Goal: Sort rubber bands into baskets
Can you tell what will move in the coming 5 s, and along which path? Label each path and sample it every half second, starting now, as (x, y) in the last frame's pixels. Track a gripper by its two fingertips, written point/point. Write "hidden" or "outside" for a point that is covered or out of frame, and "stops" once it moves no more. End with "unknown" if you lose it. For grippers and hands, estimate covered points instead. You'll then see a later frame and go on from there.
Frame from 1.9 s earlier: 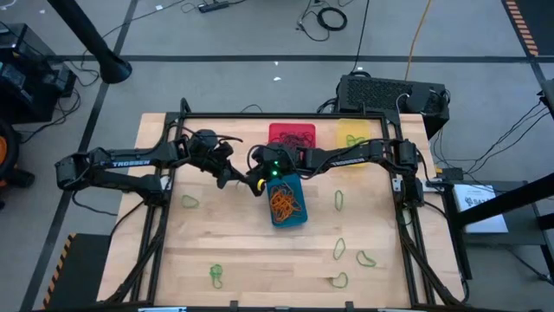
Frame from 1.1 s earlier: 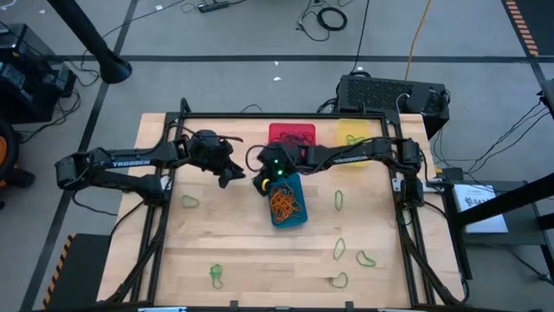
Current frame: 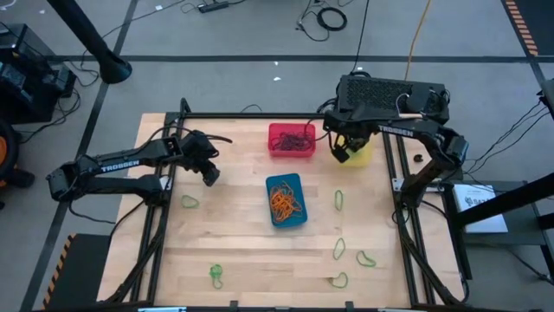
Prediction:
green rubber band: (365, 259) (365, 259) (365, 259) (365, 259) hidden hidden hidden hidden hidden (352, 152) (353, 148)
robot's left gripper: (215, 167)/(220, 172) (217, 165)/(222, 170) (220, 163)/(225, 168) (223, 161)/(227, 167) (230, 160)/(233, 167) (231, 165)/(234, 171) (236, 168)/(240, 174) (242, 166)/(245, 172) (247, 162)/(250, 168) (245, 171)/(248, 177) (244, 178)/(248, 182)
robot's right gripper: (357, 145)/(357, 145) (354, 149)/(357, 146) (343, 154)/(350, 149) (340, 205)/(346, 199) (365, 253)/(372, 247) (373, 267)/(379, 261) (373, 263)/(379, 258) (366, 256)/(366, 256) (357, 194)/(357, 194) (358, 147)/(358, 147) (358, 130)/(360, 128)

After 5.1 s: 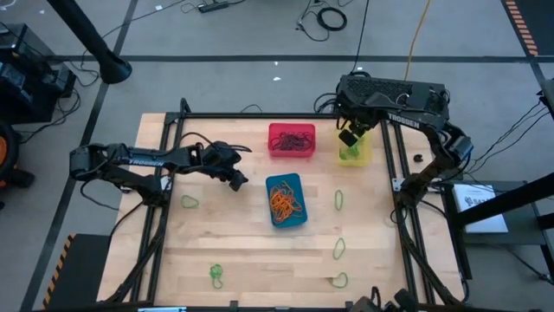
green rubber band: (216, 273) (216, 273) (216, 273) (216, 273) (216, 273) (216, 273) (220, 272) (236, 262) (241, 236) (248, 226) (248, 223)
green rubber band: (216, 279) (216, 279) (216, 279) (216, 279) (216, 279) (216, 279) (222, 278) (243, 276) stops
robot's left gripper: (244, 177)/(248, 181) (247, 180)/(252, 182) (242, 219)/(244, 223) (213, 248)/(215, 256) (210, 256)/(215, 262) (217, 270)/(223, 274) (225, 270)/(225, 270) (242, 255)/(242, 255) (246, 230)/(246, 230) (251, 221)/(251, 221) (247, 216)/(248, 222)
robot's right gripper: (359, 129)/(362, 126) (345, 143)/(349, 138) (320, 159)/(325, 154) (275, 220)/(276, 213) (265, 256)/(266, 250) (268, 262)/(268, 254) (266, 257)/(266, 249) (263, 246)/(262, 238) (255, 235)/(255, 227) (252, 226)/(252, 220) (252, 214)/(252, 214)

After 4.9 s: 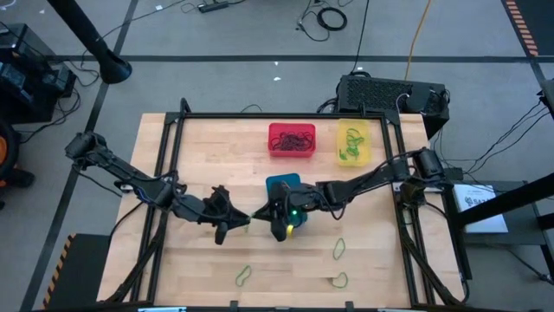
green rubber band: (248, 223) hidden hidden hidden hidden hidden (353, 146) (353, 146) (353, 146) (353, 146) hidden
robot's left gripper: (250, 218)/(251, 222) (219, 213)/(224, 221) (207, 206)/(213, 214) (210, 195)/(217, 201) (210, 189)/(219, 194) (210, 191)/(218, 196) (215, 192)/(222, 198) stops
robot's right gripper: (252, 216)/(252, 216) (282, 184)/(282, 184) (357, 145)/(357, 145) (363, 137)/(363, 137) (361, 139)/(365, 136) (341, 172)/(345, 168) (339, 228)/(343, 222) (343, 248)/(348, 243) (337, 242)/(337, 242) (341, 192)/(341, 192) (354, 145)/(354, 145)

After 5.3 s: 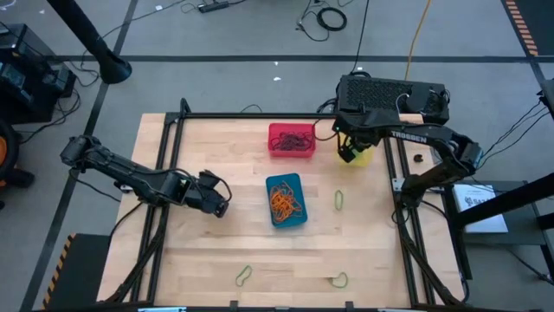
green rubber band: hidden hidden hidden hidden hidden (257, 209) (257, 210) (258, 211) (259, 211) (266, 225) (265, 227)
robot's left gripper: (218, 193)/(225, 199) (192, 199)/(200, 205) (192, 204)/(199, 210) (194, 206)/(198, 210) (218, 214)/(218, 214) (261, 211)/(261, 212) (261, 213)/(261, 213) (262, 211)/(262, 211) (262, 209)/(262, 210) (260, 211)/(260, 213) (252, 217)/(252, 217)
robot's right gripper: (361, 143)/(361, 143) (354, 145)/(358, 142) (353, 137)/(358, 132) (337, 136)/(342, 131) (300, 167)/(303, 160) (276, 196)/(274, 187) (263, 210)/(260, 202) (263, 214)/(260, 206) (260, 210)/(259, 209) (259, 209)/(259, 209) (264, 217)/(263, 213)

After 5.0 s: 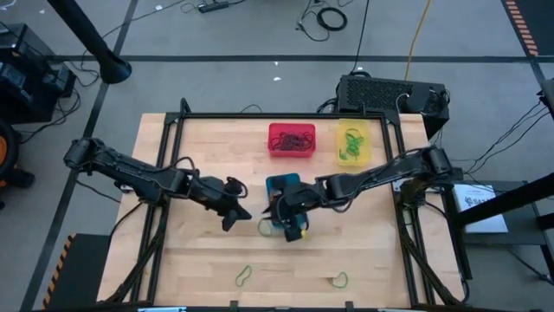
green rubber band: (265, 227) (264, 228) (263, 229) (262, 232) (261, 233) (261, 233) hidden hidden (255, 218) (259, 220) (261, 216)
robot's left gripper: (252, 217)/(252, 217) (260, 224)/(259, 231) (264, 227)/(261, 238) (261, 227)/(261, 227) (261, 224)/(260, 226) (267, 233)/(266, 242) (261, 243)/(259, 251) (254, 227)/(254, 227) (255, 223)/(255, 224) (259, 224)/(259, 224) (260, 220)/(260, 220)
robot's right gripper: (264, 217)/(263, 213) (262, 227)/(261, 220) (277, 236)/(277, 229) (277, 232)/(276, 224) (272, 222)/(270, 214) (273, 222)/(272, 214) (275, 222)/(274, 214) (273, 219)/(272, 212) (260, 220)/(257, 211) stops

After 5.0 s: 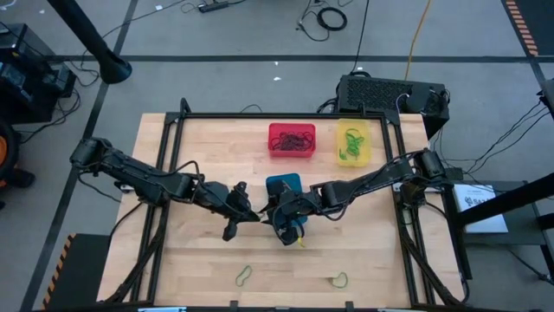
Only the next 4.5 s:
green rubber band: (243, 276) (243, 276) (243, 276) (243, 276) (243, 276) (243, 276) (243, 276) (243, 276) (255, 281) (260, 280)
green rubber band: (261, 216) (256, 216) hidden hidden (353, 152) (352, 149) (350, 146) stops
robot's left gripper: (260, 220)/(260, 220) (261, 213)/(260, 220) (241, 202)/(242, 210) (231, 206)/(233, 213) (228, 223)/(230, 231) (230, 252)/(230, 261) (234, 276)/(231, 286) (243, 278)/(238, 286) (257, 282)/(252, 291) (261, 290)/(261, 291)
robot's right gripper: (261, 221)/(259, 212) (261, 216)/(261, 216) (301, 176)/(301, 176) (342, 142)/(342, 142) (354, 136)/(357, 134) (333, 151)/(338, 147) (299, 184)/(300, 177) (296, 243)/(297, 237) (296, 282)/(297, 277) (298, 289)/(298, 285)

